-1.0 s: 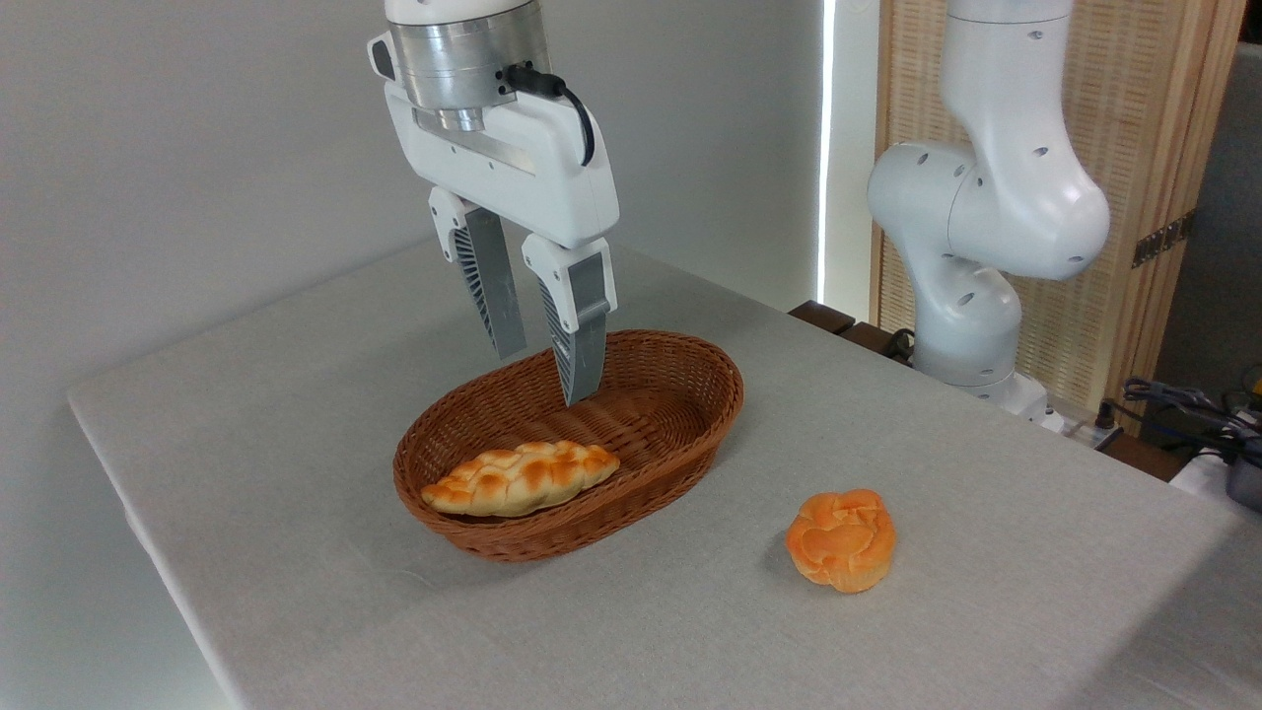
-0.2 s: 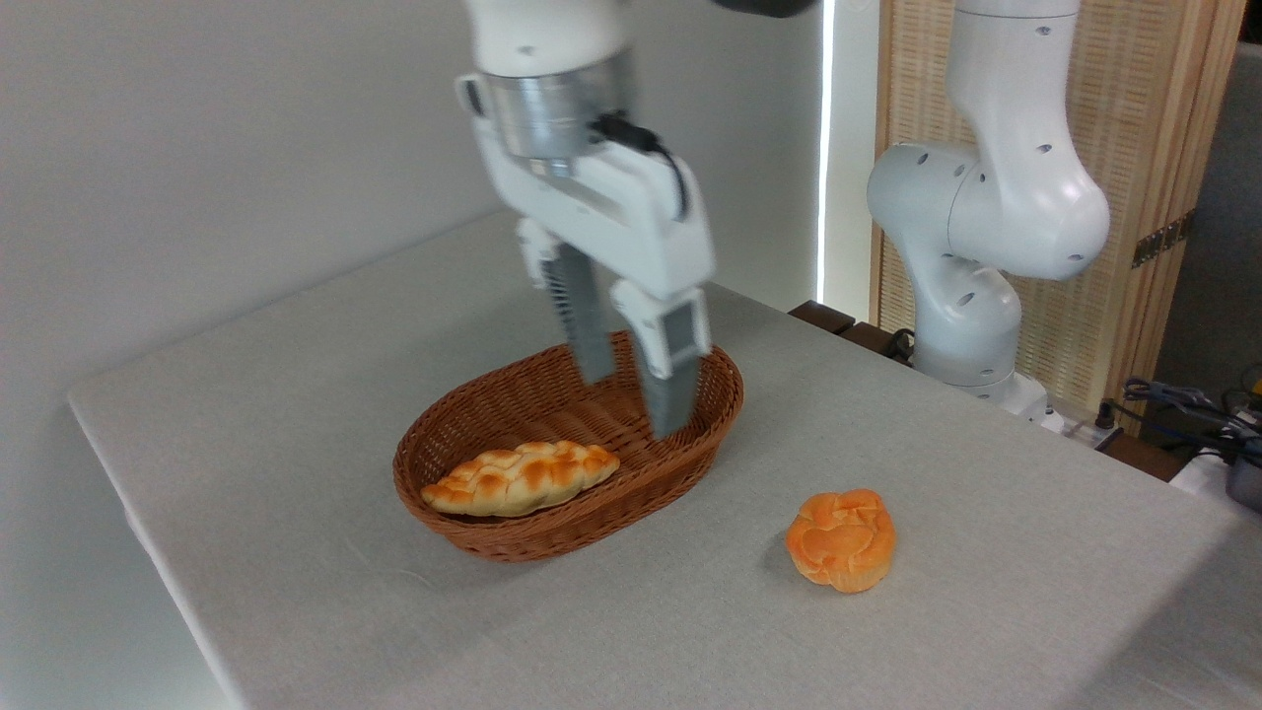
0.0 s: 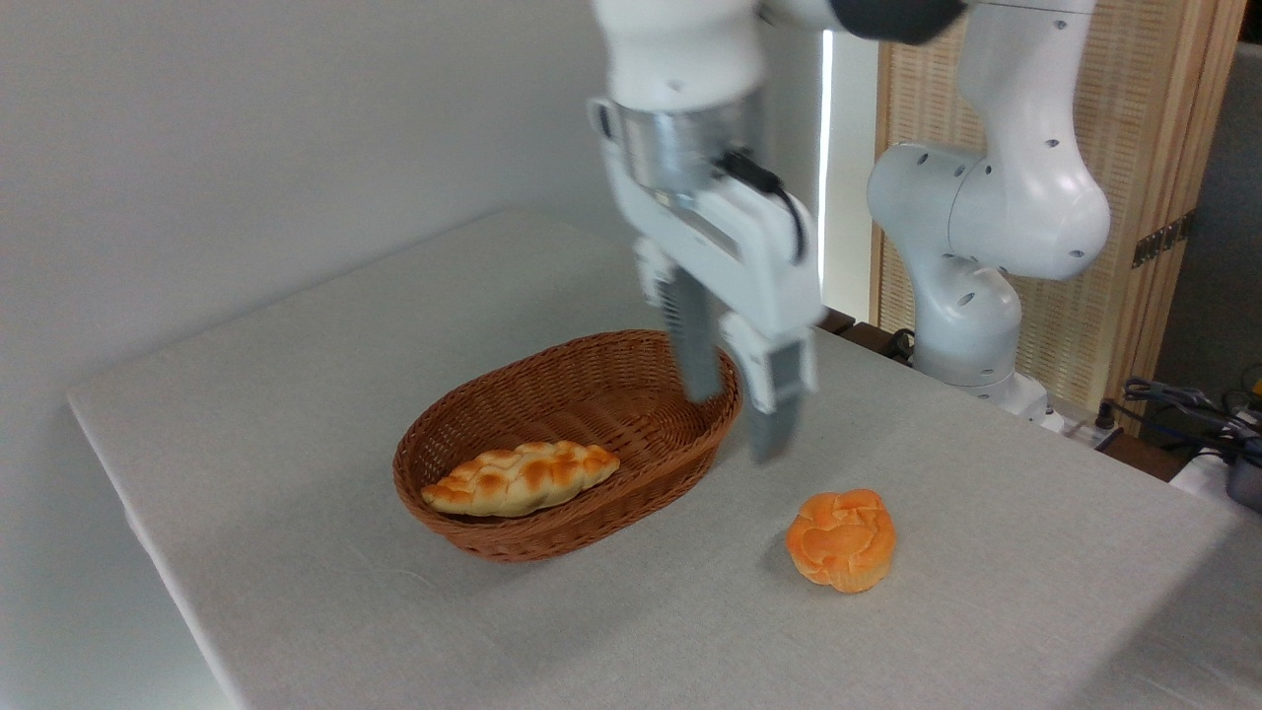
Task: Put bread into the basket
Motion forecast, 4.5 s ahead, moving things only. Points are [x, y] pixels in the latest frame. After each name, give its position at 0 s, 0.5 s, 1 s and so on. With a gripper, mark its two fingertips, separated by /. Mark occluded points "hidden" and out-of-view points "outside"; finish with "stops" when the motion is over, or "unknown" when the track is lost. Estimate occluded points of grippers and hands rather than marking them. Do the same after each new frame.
round orange bread bun: [842, 540] [844, 541] [840, 539] [826, 531] [812, 523] [698, 394] [631, 367] [609, 382] [588, 397] [566, 412]
robot gripper: [702, 400]/[765, 461] [795, 471]/[835, 537] [816, 502]/[840, 554] [809, 495]/[826, 530] [803, 487]/[812, 505] [696, 359]/[704, 371] [625, 337]/[633, 345] [569, 327]/[597, 349] [513, 316]/[561, 353] [457, 306]/[524, 357]

